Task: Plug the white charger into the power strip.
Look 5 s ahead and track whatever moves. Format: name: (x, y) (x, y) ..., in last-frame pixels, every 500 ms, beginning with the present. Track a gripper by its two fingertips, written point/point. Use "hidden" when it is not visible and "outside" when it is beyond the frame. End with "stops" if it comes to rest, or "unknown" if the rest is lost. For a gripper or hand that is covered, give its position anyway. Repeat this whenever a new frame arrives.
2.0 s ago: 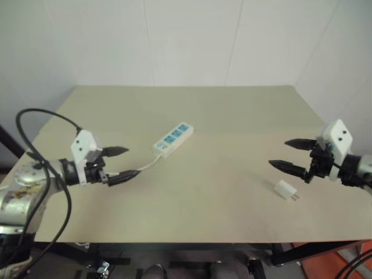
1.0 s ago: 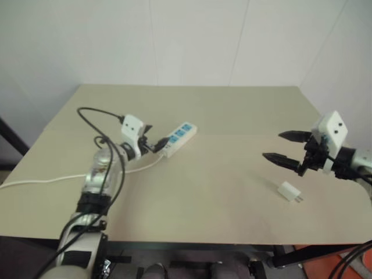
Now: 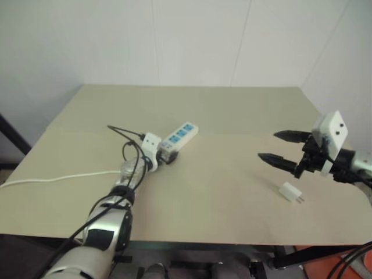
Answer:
white power strip with blue sockets: (178, 140) (181, 140) (189, 153) (197, 171) (197, 171) (198, 171) (201, 170) (204, 173) (210, 182) (215, 189) (216, 190)
left gripper: (160, 145)/(178, 152) (163, 146)/(180, 152) (167, 153)/(183, 166) (174, 167)/(185, 184) (176, 167)/(188, 186) (178, 164)/(187, 181) (184, 164)/(192, 181) (185, 166)/(193, 183) (191, 173)/(196, 192) (196, 177)/(199, 198) (197, 178)/(200, 199)
right gripper: (273, 134)/(257, 154) (276, 134)/(259, 154) (278, 137)/(260, 156) (277, 137)/(260, 156) (276, 136)/(259, 156) (275, 137)/(259, 157) (275, 137)/(258, 158) (277, 136)/(260, 156) (288, 133)/(270, 150) (287, 144)/(271, 157) (284, 169)/(274, 178)

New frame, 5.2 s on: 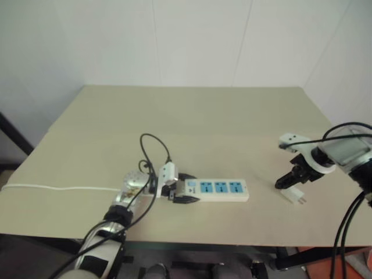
white charger: (293, 194) (293, 194) (292, 194) (271, 165) (236, 148) (198, 162) (198, 173) (197, 175) stops
right gripper: (283, 178)/(275, 187) (285, 184)/(274, 193) (285, 187)/(273, 197) (265, 158)/(256, 165) (232, 140)/(224, 148) (193, 153)/(189, 162) (192, 164)/(189, 173) (192, 167)/(188, 176) stops

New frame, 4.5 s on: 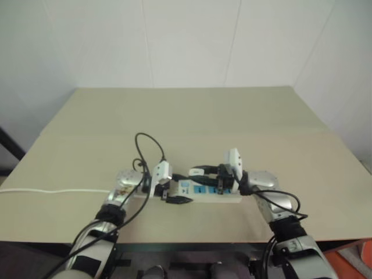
white power strip with blue sockets: (210, 191) (210, 192) (210, 192) (208, 193) (204, 193) (202, 194) (202, 194) (201, 194) (203, 193) stops
white charger: (196, 177) (198, 177) (199, 179) (197, 181) (193, 182) (192, 183) (192, 183) (191, 183) (193, 183) stops
left gripper: (191, 178)/(194, 200) (191, 179)/(194, 201) (191, 180)/(194, 201) (188, 181)/(192, 202) (185, 182)/(188, 203) (183, 182)/(187, 203) (183, 183)/(186, 203) (182, 182)/(185, 203) (179, 179)/(180, 202) (176, 176)/(175, 201) (162, 170)/(160, 197)
right gripper: (191, 168)/(188, 177) (192, 169)/(189, 178) (193, 171)/(190, 180) (191, 173)/(189, 183) (188, 174)/(185, 184) (187, 174)/(185, 185) (187, 174)/(185, 185) (187, 174)/(185, 186) (205, 172)/(204, 189) (224, 170)/(223, 192) (242, 166)/(240, 189)

